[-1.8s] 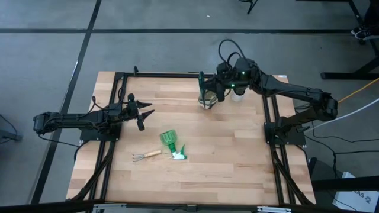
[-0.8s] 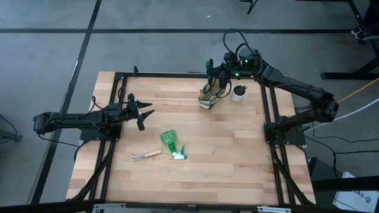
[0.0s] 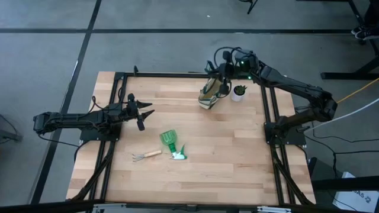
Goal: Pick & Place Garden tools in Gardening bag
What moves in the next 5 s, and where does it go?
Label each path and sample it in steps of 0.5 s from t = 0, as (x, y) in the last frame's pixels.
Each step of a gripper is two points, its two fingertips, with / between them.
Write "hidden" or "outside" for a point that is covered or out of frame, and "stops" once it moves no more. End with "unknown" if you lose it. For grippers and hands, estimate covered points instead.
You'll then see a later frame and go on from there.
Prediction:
green-handled garden tool: (212, 75) (210, 80) (211, 79) (211, 80) (213, 79) (213, 79) (208, 80) (212, 88) (216, 93) hidden hidden
robot's right gripper: (208, 74)/(208, 73) (205, 80)/(205, 79) (208, 76)/(209, 75) (208, 76)/(209, 76) (209, 75)/(210, 75) (211, 75)/(212, 74) (210, 74)/(213, 73) (210, 75)/(213, 73) (208, 79)/(210, 77) (202, 93)/(204, 90) (199, 112)/(199, 108)

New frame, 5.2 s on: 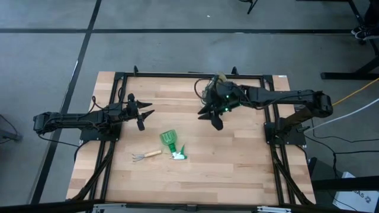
green spray bottle: (172, 144) (172, 144) (172, 144) (172, 144) (172, 144) (172, 144) (173, 144) (172, 148) (171, 147) (173, 132) (180, 112)
robot's right gripper: (199, 118)/(198, 114) (195, 132)/(196, 128) (180, 146)/(183, 144) (181, 149)/(184, 148) (184, 147)/(187, 147) (182, 146)/(186, 146) (181, 147)/(184, 147) (182, 149)/(183, 149) (181, 146)/(182, 146) (182, 133)/(182, 132) (190, 111)/(190, 110)

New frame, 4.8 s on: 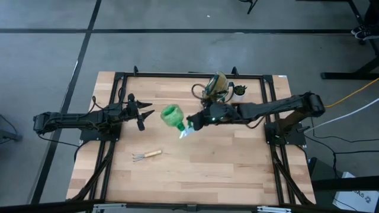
green spray bottle: (176, 120) (184, 102) (198, 95) (207, 91) (216, 86) (222, 83) (223, 84) (219, 88) (218, 89) (217, 90) (216, 92)
robot's right gripper: (187, 119)/(187, 119) (194, 101)/(194, 101) (206, 92)/(207, 91) (218, 87)/(218, 86) (226, 73)/(226, 72) (236, 68)/(236, 67) (231, 68)/(231, 67) (223, 72)/(222, 71) (220, 76)/(220, 75) (219, 76)/(219, 75) (215, 78)/(214, 76)

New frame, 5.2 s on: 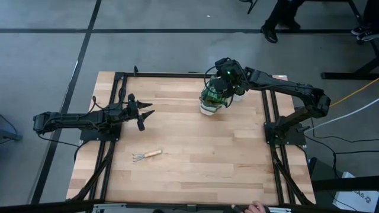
canvas gardening bag: (215, 96) (215, 96) (217, 97) (222, 98) stops
robot's right gripper: (215, 79)/(214, 75) (215, 79)/(215, 74) (214, 94)/(215, 92) (213, 100)/(213, 98) (219, 89)/(220, 87) (219, 96)/(219, 94) (221, 91)/(222, 90) (218, 90)/(219, 89) (220, 99)/(220, 98) (221, 95)/(222, 94) (216, 102)/(217, 100)

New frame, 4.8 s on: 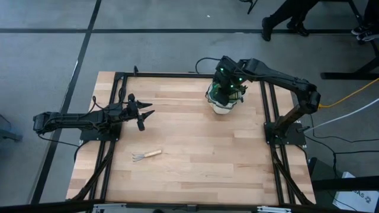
robot's left gripper: (152, 105)/(154, 110) (152, 105)/(154, 110) (152, 105)/(154, 110) (152, 105)/(154, 110) (152, 105)/(154, 110) (152, 103)/(154, 109) (152, 103)/(154, 107) (153, 104)/(155, 108) (158, 99)/(160, 104) (169, 102)/(171, 107) (176, 101)/(178, 106)
robot's right gripper: (218, 96)/(218, 95) (220, 109)/(220, 107) (224, 120)/(223, 118) (221, 123)/(221, 121) (217, 121)/(216, 119) (215, 120)/(214, 118) (220, 125)/(219, 123) (221, 138)/(220, 136) (225, 132)/(224, 130) (233, 131)/(232, 129) (238, 129)/(238, 127)

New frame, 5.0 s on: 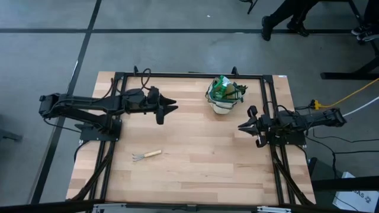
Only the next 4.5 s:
hand rake with wooden handle: (147, 155) (147, 155) (147, 155) (147, 155) (147, 155) (147, 155) (147, 155) (147, 155) (150, 155) (160, 148)
robot's left gripper: (176, 101)/(178, 106) (177, 109)/(179, 113) (173, 120)/(174, 125) (157, 144)/(157, 149) (153, 148)/(153, 154) (155, 151)/(156, 156) (155, 151)/(156, 156) (156, 153)/(156, 155) (158, 153)/(158, 155) (169, 145)/(169, 147)

